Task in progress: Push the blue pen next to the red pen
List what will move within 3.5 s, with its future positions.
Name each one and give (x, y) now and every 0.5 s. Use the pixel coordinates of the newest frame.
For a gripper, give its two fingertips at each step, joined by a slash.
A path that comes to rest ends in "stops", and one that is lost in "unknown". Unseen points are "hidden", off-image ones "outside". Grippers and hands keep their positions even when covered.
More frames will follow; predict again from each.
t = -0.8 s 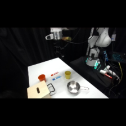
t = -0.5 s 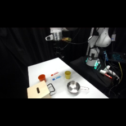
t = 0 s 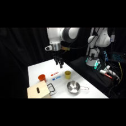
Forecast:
blue pen: (57, 78) (57, 78) (57, 78) (57, 78) (57, 78) (55, 74) (55, 73) (55, 73)
red pen: (55, 74) (55, 74) (55, 74) (55, 74) (55, 74) (54, 73) (54, 71) (54, 71)
gripper: (61, 68)/(57, 64) (62, 74)/(57, 70) (61, 81)/(57, 77) (61, 85)/(58, 80) (59, 83)/(58, 80) (56, 79)/(55, 78) (56, 75)/(55, 74) (56, 68)/(55, 67)

